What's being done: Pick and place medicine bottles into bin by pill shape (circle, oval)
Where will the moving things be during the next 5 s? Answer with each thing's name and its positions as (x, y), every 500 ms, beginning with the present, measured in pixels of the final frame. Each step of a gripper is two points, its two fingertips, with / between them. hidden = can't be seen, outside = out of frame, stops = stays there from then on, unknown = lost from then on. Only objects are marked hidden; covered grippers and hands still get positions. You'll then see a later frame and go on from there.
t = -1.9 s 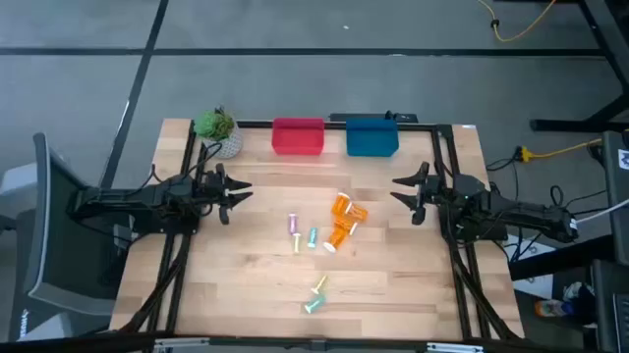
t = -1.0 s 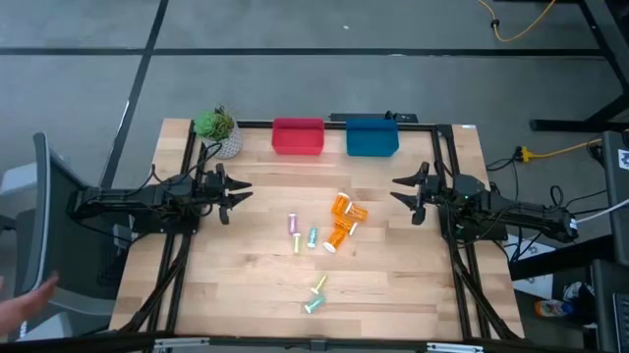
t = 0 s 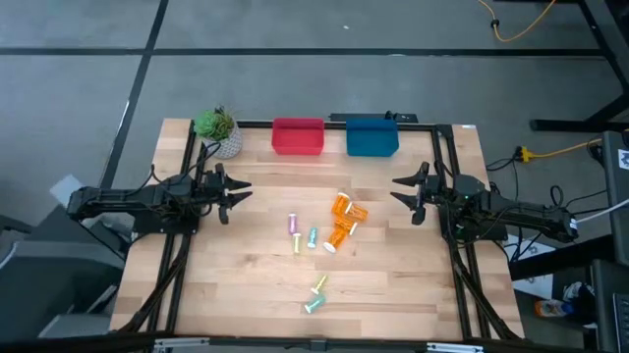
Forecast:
gray office chair: (44, 279) (16, 304) hidden hidden hidden hidden hidden hidden hidden hidden hidden
robot's left gripper: (252, 186)/(253, 193) (252, 186)/(253, 193) (252, 185)/(253, 193) (252, 184)/(253, 192) (251, 180)/(253, 188) (255, 182)/(257, 189) (273, 186)/(274, 194) (307, 191)/(309, 199) (298, 203)/(302, 208) (291, 218)/(297, 221) (288, 220)/(294, 223)
robot's right gripper: (391, 193)/(392, 182) (391, 193)/(392, 181) (391, 191)/(392, 182) (396, 198)/(394, 188) (386, 199)/(385, 192) (364, 199)/(370, 188) (367, 195)/(373, 184) (380, 198)/(387, 188) (387, 198)/(395, 189) stops

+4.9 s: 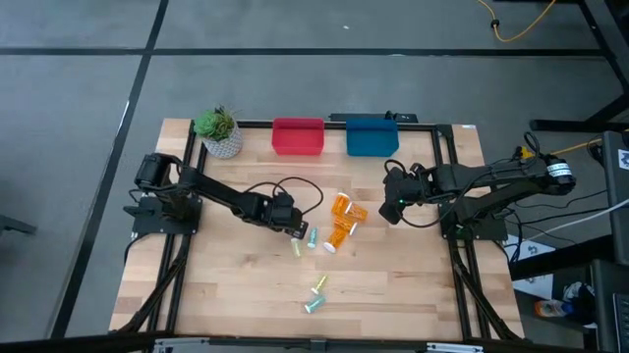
yellow pill vial: (296, 247) (296, 247) (296, 247) (296, 247) (296, 247) (296, 247) hidden hidden hidden hidden (298, 194)
robot's left gripper: (288, 222)/(295, 225) (292, 199)/(296, 201) (300, 132)/(304, 134) (290, 134)/(294, 136) (293, 128)/(300, 132) (311, 169)/(317, 175) (311, 214)/(316, 221) (294, 238)/(303, 243) (289, 247)/(298, 250) (288, 243)/(295, 246) (287, 199)/(291, 202)

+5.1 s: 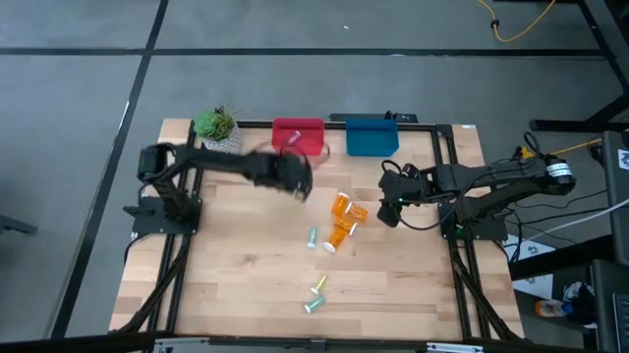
yellow pill vial: (298, 194) hidden hidden hidden hidden (302, 146) stops
robot's left gripper: (287, 180)/(292, 183) (291, 131)/(295, 133) (292, 132)/(298, 135) (295, 134)/(301, 138) (302, 176)/(308, 182) (304, 208)/(307, 215) (303, 211)/(310, 217) (314, 227)/(320, 233) (305, 233)/(311, 238) (304, 208)/(308, 211) (317, 164)/(320, 167)

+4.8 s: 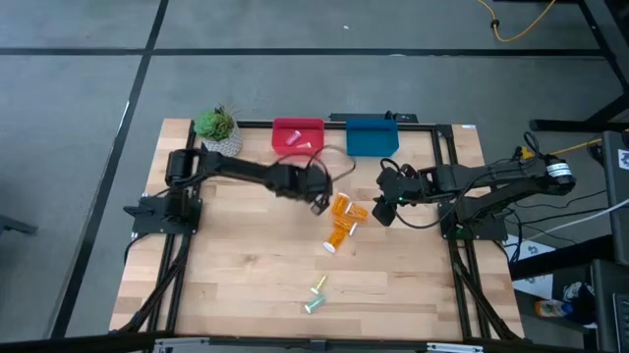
robot's left gripper: (309, 189)/(313, 192) (311, 129)/(314, 133) (291, 127)/(295, 131) (296, 132)/(302, 137) (303, 191)/(306, 200) (282, 209)/(283, 220) (266, 181)/(267, 193) (261, 171)/(263, 183) (260, 169)/(263, 180) (260, 169)/(263, 180) (273, 177)/(277, 188)
robot's right gripper: (375, 200)/(381, 190) (374, 200)/(381, 190) (373, 199)/(380, 190) (373, 199)/(380, 190) (381, 201)/(388, 191) (374, 210)/(380, 200) (359, 219)/(363, 208) (359, 211)/(364, 201) (354, 211)/(360, 199) stops

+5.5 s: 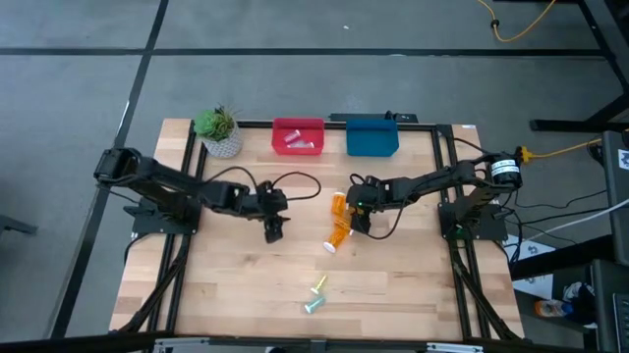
orange medicine bottle: (355, 210) (354, 208) (353, 203) hidden hidden hidden (364, 141) stops
robot's right gripper: (352, 215)/(358, 199) (353, 212)/(357, 202) (357, 186)/(363, 176) (372, 141)/(381, 135) (368, 133)/(382, 127) (339, 185)/(343, 177) (360, 210)/(367, 198) (331, 270)/(332, 255) (320, 326)/(315, 309) (313, 314)/(311, 297) (316, 284)/(317, 269)

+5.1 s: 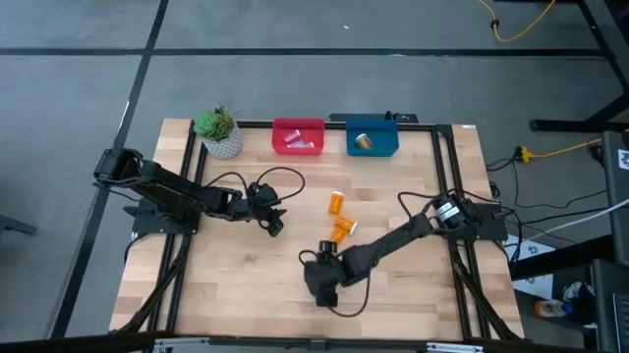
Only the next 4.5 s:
teal pill vial: hidden hidden (334, 261) (334, 261) (334, 261) (334, 261) (329, 259) (323, 259) stops
orange medicine bottle: (336, 203) (336, 190) (335, 171) stops
orange medicine bottle: (346, 225) hidden hidden (377, 176) stops
orange medicine bottle: (335, 239) (340, 218) (347, 188) stops
robot's left gripper: (282, 203)/(287, 211) (282, 203)/(287, 211) (281, 203)/(286, 211) (281, 202)/(286, 209) (281, 200)/(286, 208) (292, 203)/(295, 212) (297, 214)/(298, 224) stops
robot's right gripper: (316, 279)/(317, 264) (333, 247)/(334, 233) (348, 214)/(353, 201) (343, 208)/(352, 198) (346, 265)/(352, 254) (349, 273)/(356, 262) (344, 268)/(351, 257) (338, 248)/(346, 238) (344, 244)/(351, 235) (331, 219)/(334, 213)

